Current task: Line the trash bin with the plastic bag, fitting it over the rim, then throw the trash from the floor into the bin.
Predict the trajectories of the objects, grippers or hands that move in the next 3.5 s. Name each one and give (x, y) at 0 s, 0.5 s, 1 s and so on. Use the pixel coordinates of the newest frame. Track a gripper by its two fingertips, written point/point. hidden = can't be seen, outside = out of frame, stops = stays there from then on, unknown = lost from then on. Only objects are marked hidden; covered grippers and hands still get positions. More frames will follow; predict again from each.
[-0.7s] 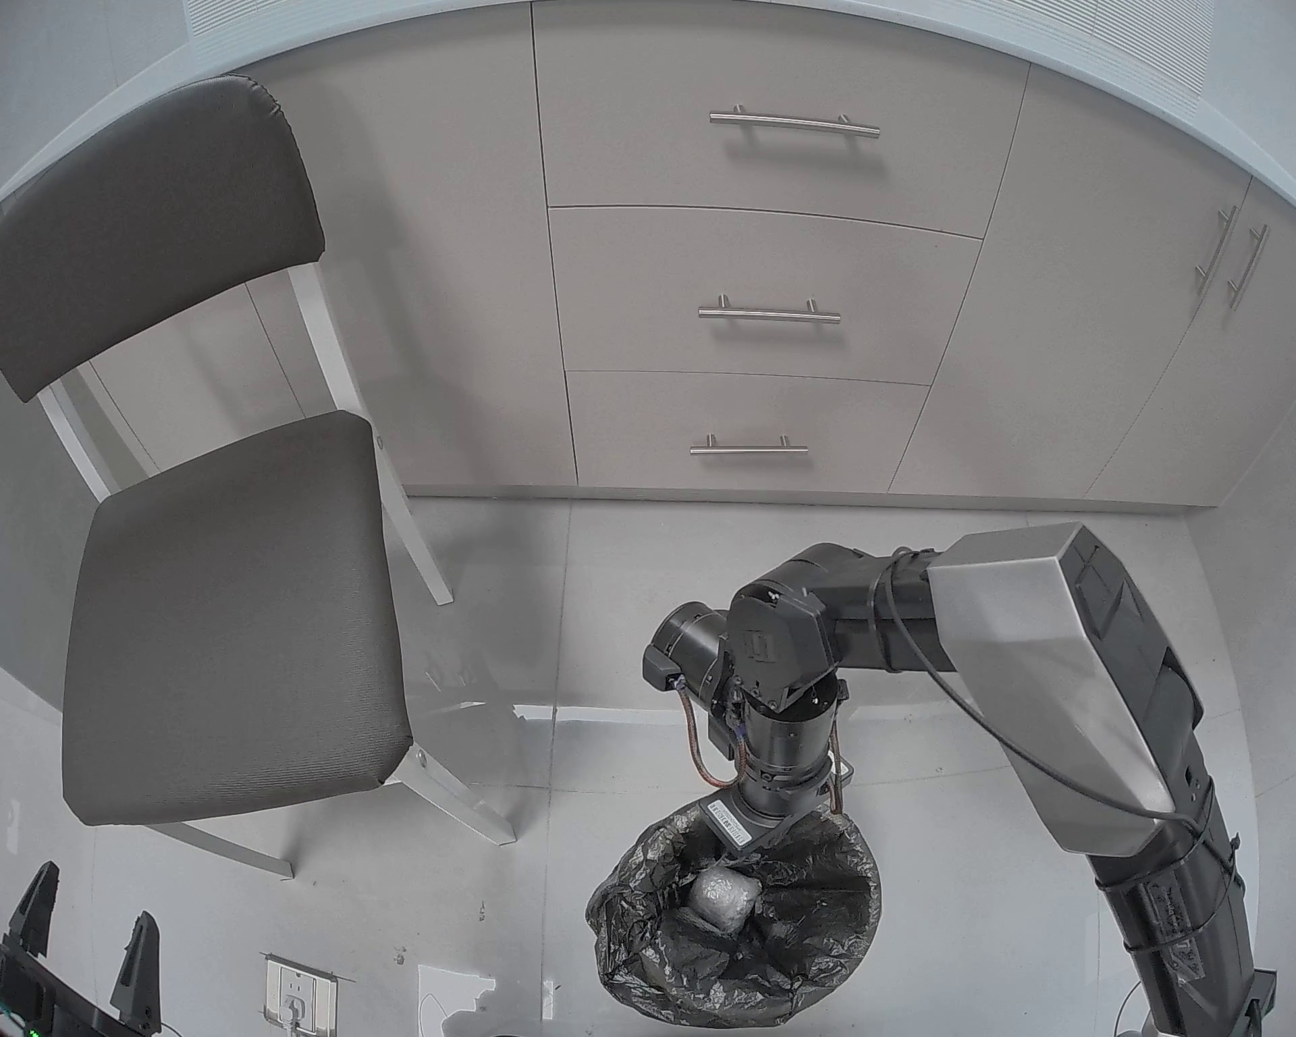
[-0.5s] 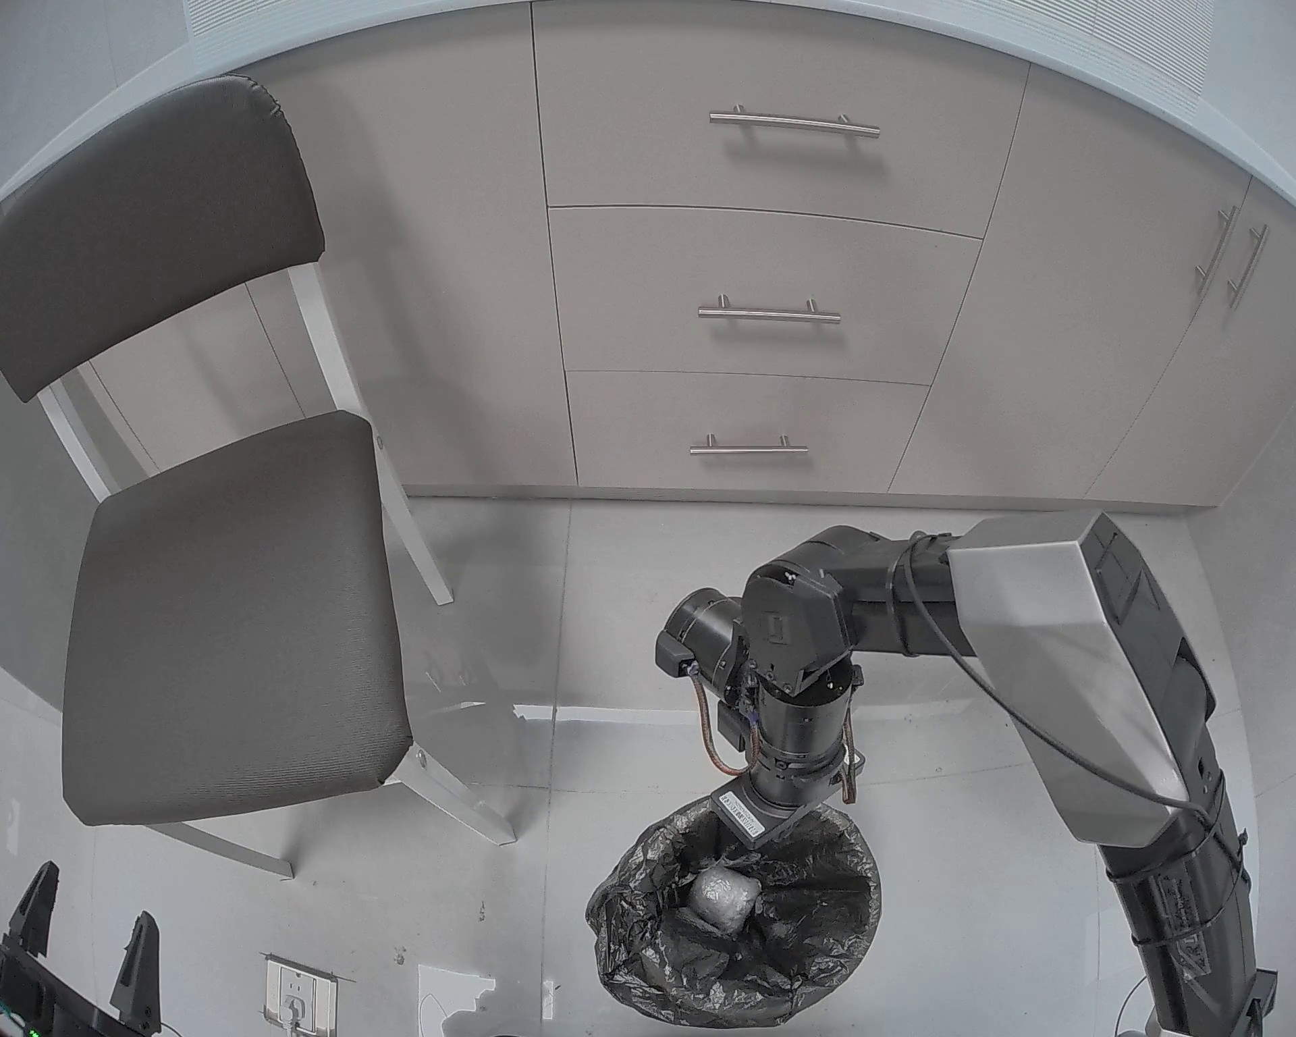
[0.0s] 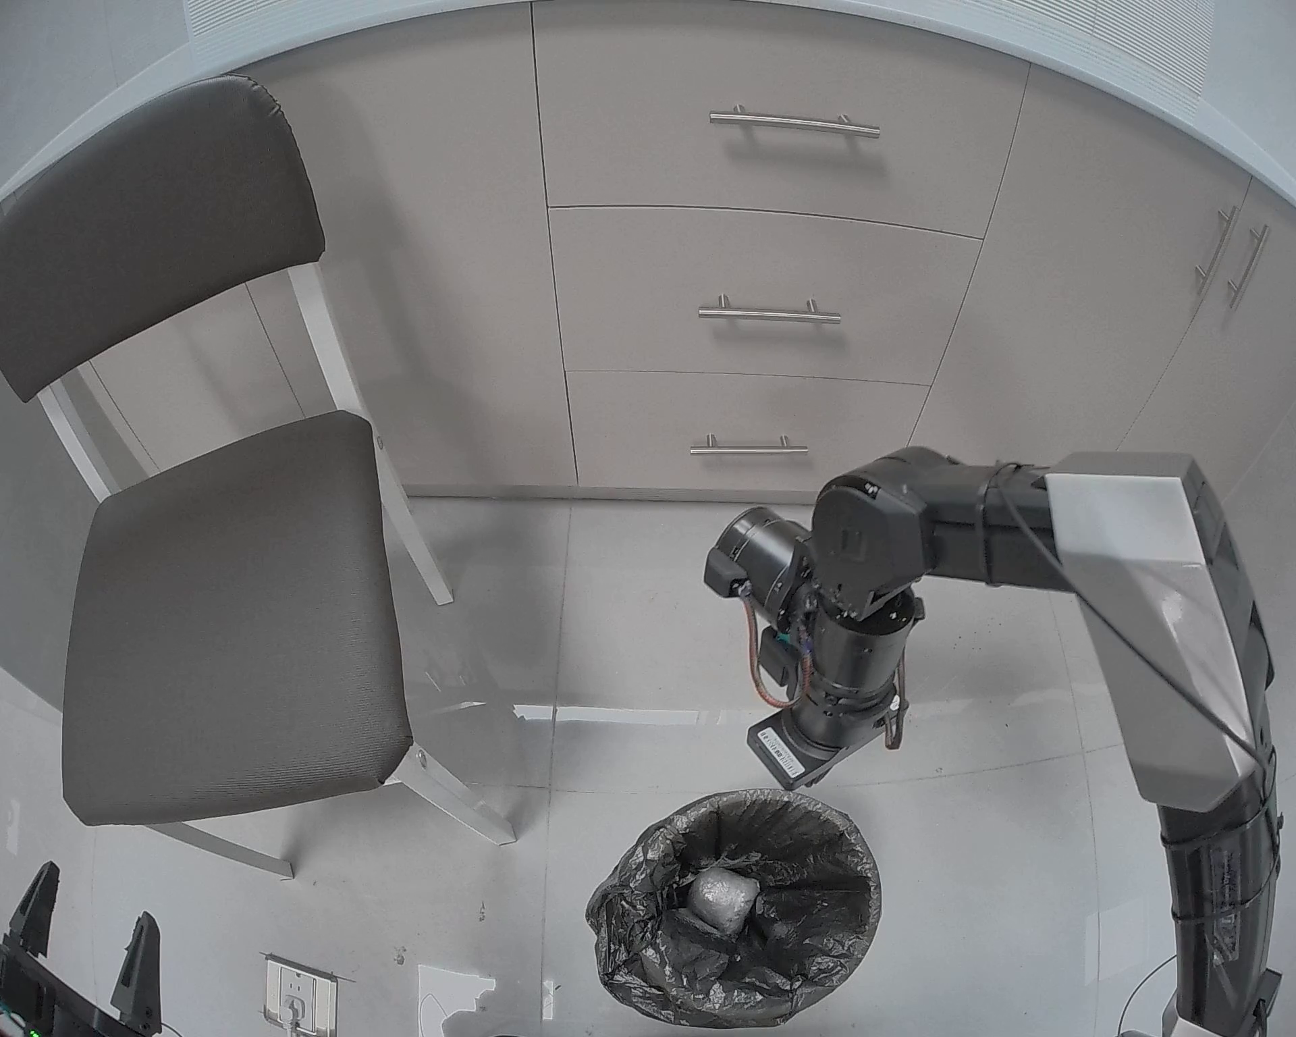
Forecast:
robot's right gripper: (813, 777)/(817, 775) (930, 688)/(935, 686) (1122, 564)/(1126, 561) outside outside outside outside (1286, 832)/(1289, 829)

